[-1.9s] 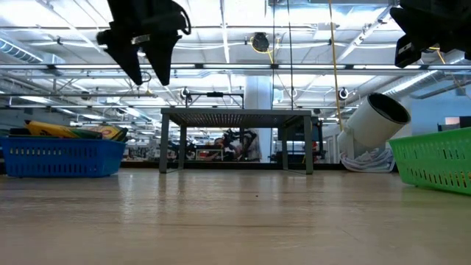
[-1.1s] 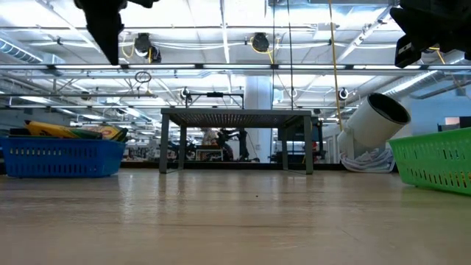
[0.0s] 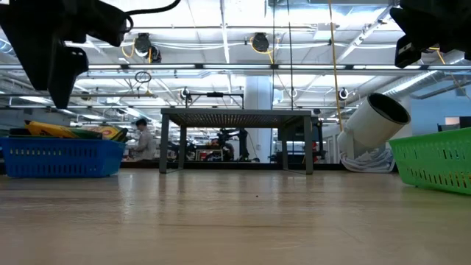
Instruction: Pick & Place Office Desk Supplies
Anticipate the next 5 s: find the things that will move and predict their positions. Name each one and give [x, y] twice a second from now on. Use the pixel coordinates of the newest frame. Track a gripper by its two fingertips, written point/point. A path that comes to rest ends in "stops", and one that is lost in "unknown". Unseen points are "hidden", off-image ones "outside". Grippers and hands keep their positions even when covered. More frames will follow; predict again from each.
robot's left gripper: [58, 109]/[34, 91] [64, 110]/[47, 94] [63, 130]/[47, 120] [63, 141]/[46, 135] [67, 141]/[50, 137] [63, 141]/[45, 137] [67, 133]/[52, 126] [66, 134]/[50, 131] [60, 143]/[44, 141] [69, 143]/[55, 141] [70, 154]/[56, 152]

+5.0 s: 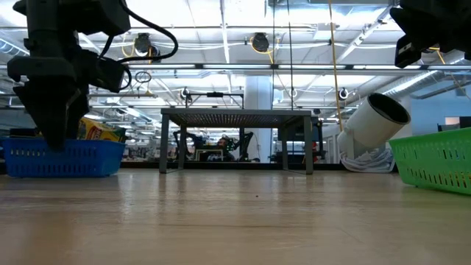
blue plastic basket: [63, 157] [62, 157] [62, 157] [61, 157] [60, 157] [57, 157] [53, 157] [50, 157] [57, 144] [82, 97] [130, 76]
robot's left gripper: [70, 154]/[56, 152] [67, 154]/[59, 152] [68, 154]/[54, 152] [68, 154]/[49, 152] [70, 154]/[46, 152] [65, 153]/[55, 151] [69, 151]/[68, 151] [80, 151]/[79, 151] [82, 133]/[81, 133] [103, 88]/[103, 88] [141, 52]/[142, 51]

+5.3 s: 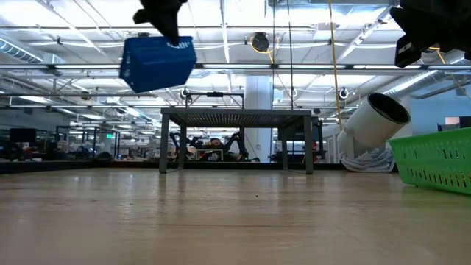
blue plastic basket: [158, 64] [187, 78] [207, 90] [202, 91] [203, 90] [203, 90] [210, 95] stops
robot's left gripper: [175, 47]/[176, 47] [218, 62]/[218, 62] [231, 82]/[231, 82] [227, 85]/[228, 85] [228, 85]/[232, 84] [227, 85]/[231, 84] [226, 85]/[234, 83] [234, 77]/[242, 74] [249, 74]/[257, 68] [252, 87]/[252, 87] [246, 96]/[246, 95]

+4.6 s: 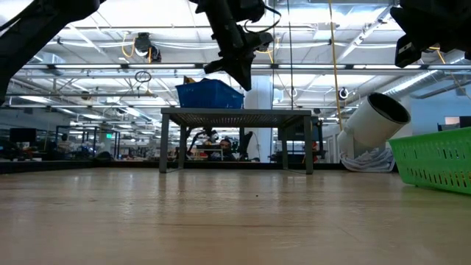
blue plastic basket: [210, 95] [207, 95] [205, 96] [202, 96] [200, 96] [200, 96] [200, 96] [199, 96] stops
robot's left gripper: [250, 90]/[250, 89] [245, 98]/[245, 97] [239, 100]/[239, 100] [239, 100]/[239, 100] [241, 107]/[241, 107] [240, 106]/[241, 106] [241, 98]/[242, 98] [235, 101]/[236, 101] [232, 102]/[233, 101] [231, 100]/[233, 100] [245, 77]/[247, 76]

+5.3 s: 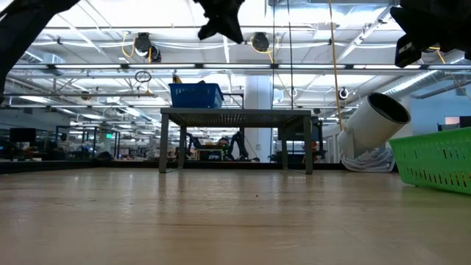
robot's left gripper: [242, 46]/[244, 45] [210, 35]/[210, 34] [178, 13]/[178, 11] [116, 30]/[118, 28] [68, 8]/outside outside outside outside outside outside outside

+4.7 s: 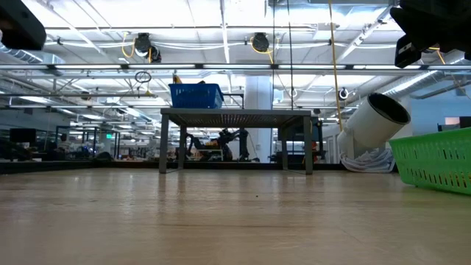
red plastic basket: hidden hidden hidden hidden hidden [11, 60] [75, 36] [192, 16] [256, 19] [268, 45] [263, 72]
robot's left gripper: outside outside outside outside outside outside [67, 78]/[66, 78] [172, 37]/[172, 37] [235, 25]/[235, 25] [253, 58]/[253, 58] [242, 81]/[242, 81]

